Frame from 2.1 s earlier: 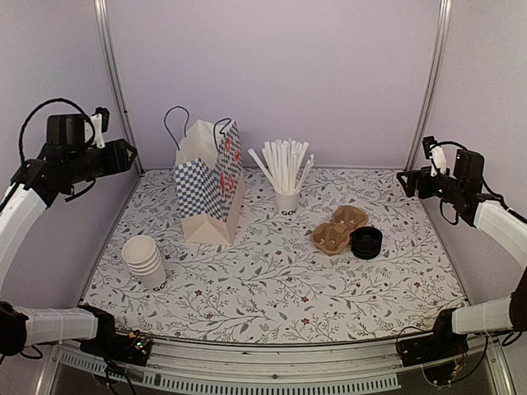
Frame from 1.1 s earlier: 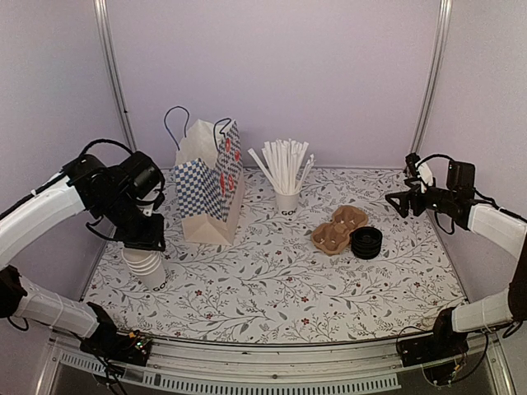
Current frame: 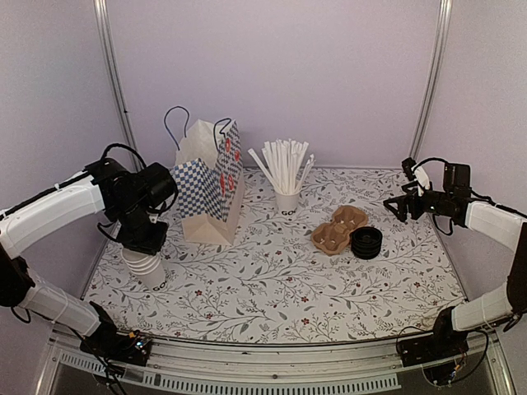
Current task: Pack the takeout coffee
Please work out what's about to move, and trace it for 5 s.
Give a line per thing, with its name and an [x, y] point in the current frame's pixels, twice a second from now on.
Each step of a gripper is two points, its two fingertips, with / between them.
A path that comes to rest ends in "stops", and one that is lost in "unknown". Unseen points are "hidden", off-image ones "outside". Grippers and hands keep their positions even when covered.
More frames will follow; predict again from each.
white paper cup: [144, 259] [150, 246] [154, 225] [158, 227] [164, 233] [165, 225] [168, 205] [211, 223] [270, 270] [282, 282] [284, 284]
stack of white paper cups: [147, 266] [153, 253] [157, 231] [161, 235] [169, 243] [174, 243] stops
robot's left gripper: [151, 252]/[155, 253] [158, 235]/[159, 235] [161, 211]/[162, 212] [171, 215]/[172, 215] [176, 221]/[176, 221] [176, 212]/[176, 212] [163, 194]/[163, 194] [224, 214]/[224, 214] [290, 282]/[290, 282] [295, 294]/[295, 294] [290, 289]/[294, 297]

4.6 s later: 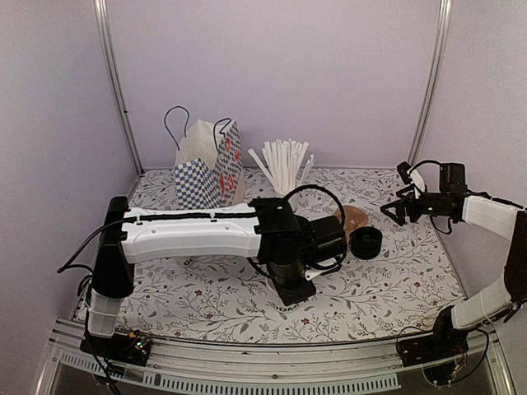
black cup lid: [366, 238] [366, 238] [366, 238] [366, 238] [366, 238] [366, 238] [367, 237] [362, 223] [347, 185] [337, 159] [332, 159]
robot's left gripper: [294, 294]/[294, 294] [290, 286]/[294, 295] [285, 218]/[294, 229] [299, 232]/[309, 241] [297, 240]/[308, 249] [298, 242]/[308, 250] [297, 244]/[308, 252] [297, 243]/[307, 252] [281, 208]/[302, 227] [274, 163]/[301, 183] [308, 167]/[323, 162]
robot's right gripper: [382, 208]/[398, 194] [382, 210]/[398, 196] [383, 198]/[392, 184] [376, 237]/[377, 224] [374, 249]/[373, 235] [371, 253]/[370, 241] [369, 246]/[368, 241] [367, 244]/[366, 242] [349, 191]/[348, 190] [347, 167]/[346, 166] [346, 171]/[344, 170]

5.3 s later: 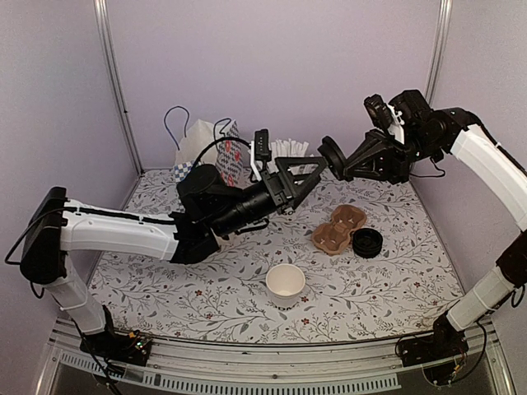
black cup lid: [333, 158] [333, 162] [333, 162] [333, 162] [333, 162] [333, 163] [322, 176] [304, 196] [289, 251] [286, 280] [286, 278]
robot's left gripper: [318, 175]/[324, 160] [328, 174]/[329, 158] [327, 174]/[326, 156] [330, 178]/[330, 161] [330, 174]/[328, 158] [333, 174]/[330, 159] [324, 182]/[323, 170] [296, 194]/[310, 198] [277, 233]/[295, 252] [273, 268]/[288, 292] [275, 263]/[290, 288]
robot's right gripper: [346, 172]/[343, 170] [345, 176]/[343, 174] [345, 176]/[343, 174] [345, 176]/[343, 174] [345, 176]/[342, 174] [344, 178]/[342, 176] [349, 189]/[338, 177] [367, 216]/[366, 202] [363, 229]/[364, 214] [363, 235]/[365, 218] [363, 236]/[364, 218]

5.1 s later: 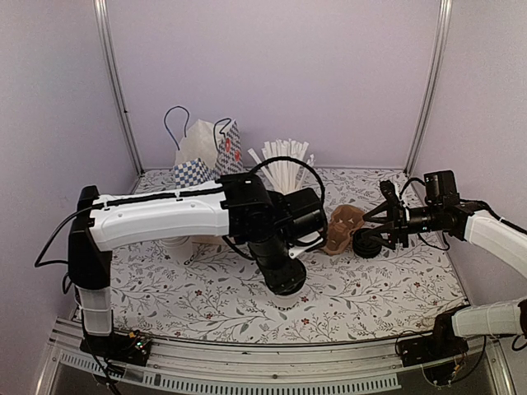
robot's left gripper: [275, 263]/[290, 287] [276, 267]/[291, 291] [277, 266]/[292, 290] [276, 260]/[296, 293] [276, 250]/[299, 284] [246, 235]/[272, 245] [263, 249]/[284, 250] [267, 258]/[286, 259] [272, 265]/[287, 266] [276, 268]/[287, 268] [277, 265]/[288, 266]
robot's right gripper: [363, 236]/[364, 218] [363, 236]/[364, 219] [363, 236]/[364, 219] [363, 237]/[364, 219] [363, 237]/[364, 219] [336, 246]/[333, 235] [322, 277]/[319, 274] [312, 278]/[310, 277] [308, 283]/[308, 283] stops

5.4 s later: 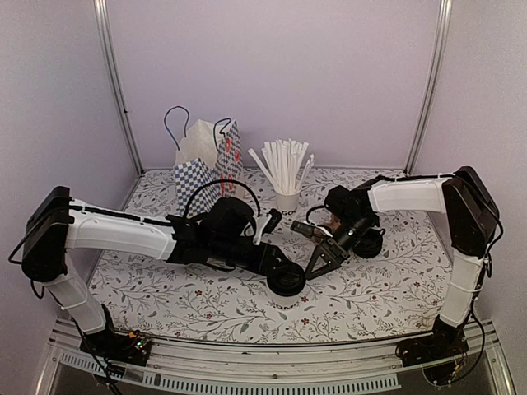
white paper cup: [286, 286] [286, 286] [286, 286] [286, 286] [289, 285] [293, 285] stops
black cup lid: [287, 279] [287, 280] [287, 280] [287, 280] [290, 278] [294, 277] stops
robot's left gripper: [278, 263]/[291, 267] [269, 249]/[288, 255] [258, 277]/[277, 279] [256, 282]/[267, 280] [262, 281]/[275, 278] [270, 271]/[282, 270] [269, 265]/[283, 264] [268, 272]/[277, 271] [272, 273]/[281, 271] stops
robot's right gripper: [308, 278]/[307, 276] [308, 274]/[308, 270] [297, 250]/[296, 244] [303, 259]/[304, 256] [305, 262]/[305, 260] [313, 272]/[312, 270] [319, 272]/[318, 269] [321, 270]/[321, 269] [317, 273]/[317, 273] [316, 275]/[317, 276] [315, 279]/[317, 282]

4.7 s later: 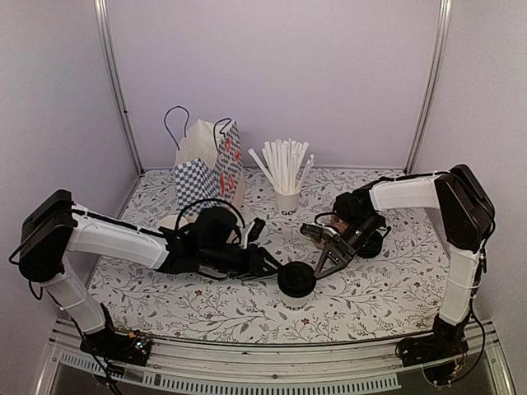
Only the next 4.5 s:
robot's left gripper: [274, 273]/[282, 271] [276, 273]/[281, 271] [278, 264]/[283, 263] [271, 256]/[282, 258] [265, 251]/[283, 252] [274, 266]/[291, 267] [286, 266]/[298, 268] [287, 265]/[298, 267] [282, 256]/[298, 260] [269, 266]/[288, 270]
robot's right gripper: [316, 278]/[317, 279] [314, 280]/[316, 283] [311, 282]/[313, 284] [313, 280]/[313, 280] [315, 277]/[314, 276] [312, 264]/[312, 263] [311, 267]/[312, 267] [311, 267]/[312, 269] [315, 265]/[315, 264] [314, 258]/[314, 254]

